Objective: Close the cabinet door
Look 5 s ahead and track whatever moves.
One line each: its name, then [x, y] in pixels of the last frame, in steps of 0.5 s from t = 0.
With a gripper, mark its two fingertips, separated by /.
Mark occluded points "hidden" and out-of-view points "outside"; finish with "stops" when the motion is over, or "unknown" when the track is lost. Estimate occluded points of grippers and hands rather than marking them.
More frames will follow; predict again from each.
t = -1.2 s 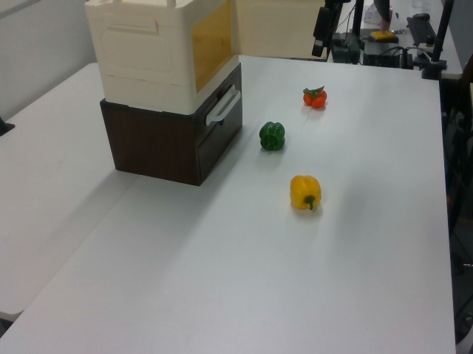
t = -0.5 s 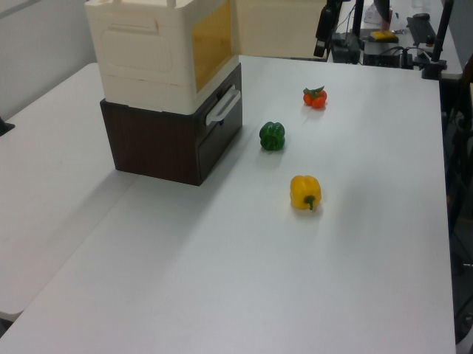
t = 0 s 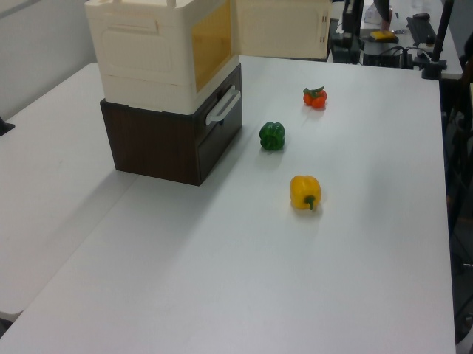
cream cabinet door with orange handle: [283, 27] [283, 27] [283, 27] [282, 29] [275, 34] [262, 41] [239, 45] [224, 46] [214, 46] stops
black robot gripper: [345, 46]/[348, 45] [358, 33]/[361, 32] [337, 24]/[339, 23] [306, 23]/[308, 22] [284, 24]/[286, 22] [263, 25]/[265, 22] [243, 34]/[243, 32] [230, 39]/[229, 35] [221, 42]/[219, 39] [218, 42]/[217, 38] [218, 38]/[216, 35]

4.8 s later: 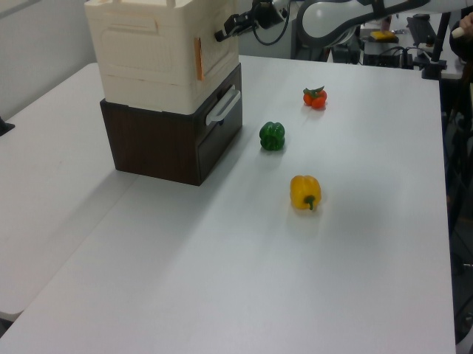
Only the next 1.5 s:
black robot gripper: [217, 38]/[216, 35] [230, 45]/[229, 42] [277, 54]/[277, 51] [313, 51]/[316, 49]

